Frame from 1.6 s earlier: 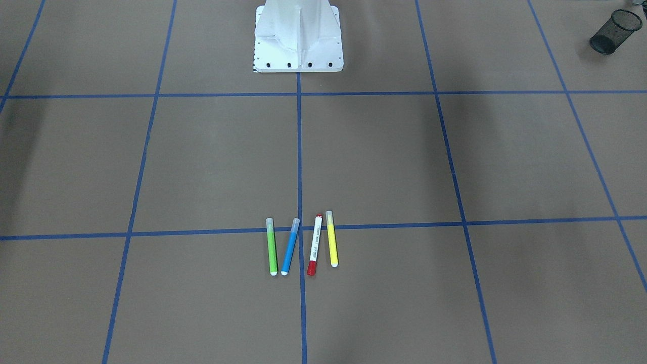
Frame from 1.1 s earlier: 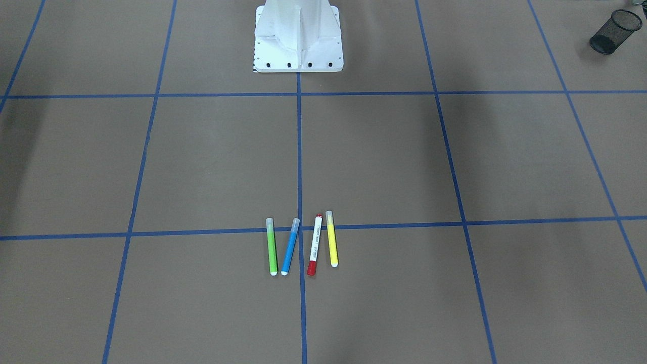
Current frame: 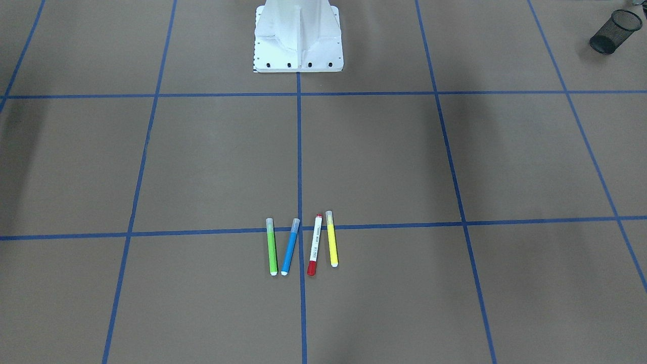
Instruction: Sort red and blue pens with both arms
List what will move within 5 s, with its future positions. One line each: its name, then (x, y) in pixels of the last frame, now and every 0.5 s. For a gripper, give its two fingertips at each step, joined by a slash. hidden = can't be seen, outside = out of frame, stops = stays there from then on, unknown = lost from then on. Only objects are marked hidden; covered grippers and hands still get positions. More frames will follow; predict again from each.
robot's left gripper: outside outside (638, 162)/(594, 158) (504, 167)/(464, 165) (413, 188)/(374, 187) (365, 210)/(326, 208) (347, 213)/(311, 209) (337, 226)/(309, 221) (328, 230)/(306, 224) (326, 234)/(306, 229) (325, 235)/(308, 231)

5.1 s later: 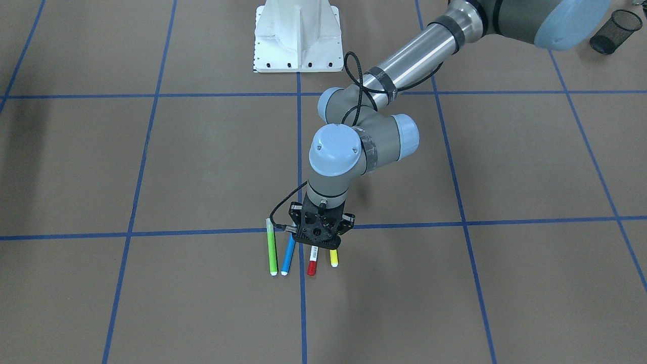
red and white pen: (315, 244) (315, 244) (314, 244) (313, 244) (313, 246) (317, 247) (346, 242) (375, 236) (426, 215) (495, 179) (548, 148)
robot's left gripper: (325, 235)/(307, 231) (322, 232)/(305, 227) (320, 230)/(306, 227) (319, 230)/(308, 227) (318, 230)/(311, 229) (317, 232)/(310, 230) (320, 227)/(313, 226) (364, 217)/(357, 216) (430, 201)/(423, 200) (494, 157)/(488, 156) (567, 124)/(561, 124)

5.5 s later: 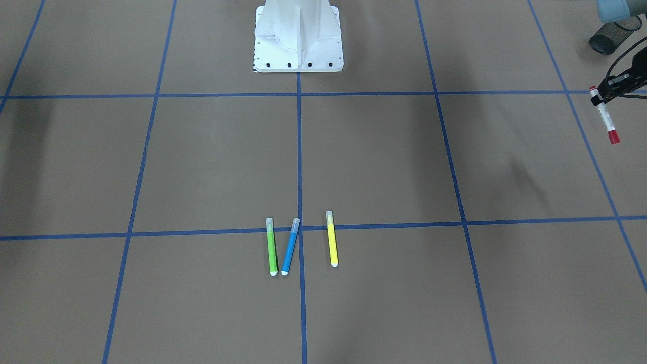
red and white pen: (605, 115) (635, 86) hidden hidden hidden hidden (640, 8) stops
robot's left gripper: (600, 104)/(595, 105) (630, 83)/(625, 84) outside/(643, 57) outside outside/(644, 9) (641, 0)/(637, 1) outside stops

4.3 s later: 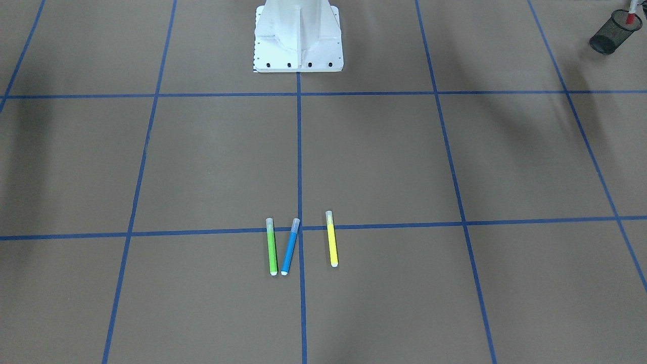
red and white pen: (634, 4) (636, 6) (639, 8) (641, 9) (640, 9) (639, 8) (638, 8) (640, 9) (641, 10) (636, 16) (626, 26)
robot's left gripper: outside outside outside outside outside outside outside/(634, 1) (638, 2)/(635, 3) (640, 4)/(636, 6) (643, 5)/(638, 7) outside/(643, 12)

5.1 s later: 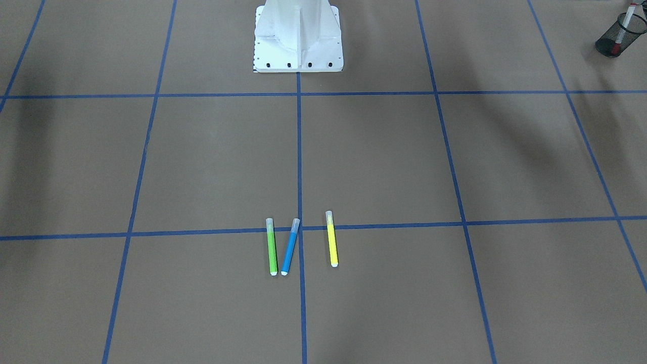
robot's left gripper: outside outside outside outside outside outside/(633, 160) (638, 191)/(602, 181) (618, 209)/(578, 195) (620, 215)/(576, 201) stops
robot's right gripper: outside outside outside (48, 152)/(3, 155) (142, 169)/(96, 173) (199, 174)/(155, 177) (237, 185)/(195, 188) (275, 196)/(234, 199) (299, 225)/(258, 225) (312, 236)/(273, 231) (311, 236)/(276, 232)

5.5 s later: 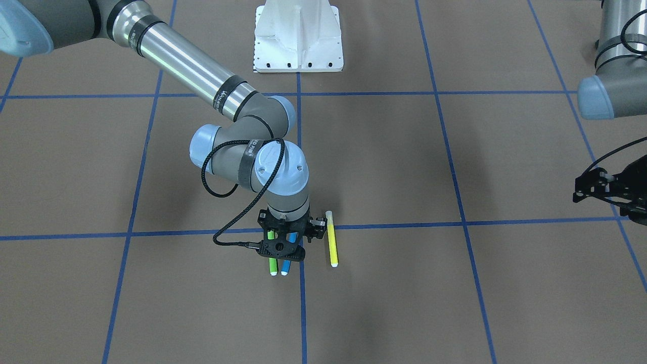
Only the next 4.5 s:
blue pen: (290, 247) (290, 247) (290, 247) (290, 247) (291, 246) (289, 245) (277, 241) (264, 237) (213, 231) (126, 223)
robot's right gripper: (307, 234)/(281, 230) (302, 233)/(281, 229) (300, 230)/(282, 227) (297, 229)/(281, 227) (295, 228)/(286, 227) (296, 226)/(289, 225) (306, 220)/(299, 219) (301, 205)/(293, 204) (234, 206)/(226, 205) (134, 191)/(126, 190)

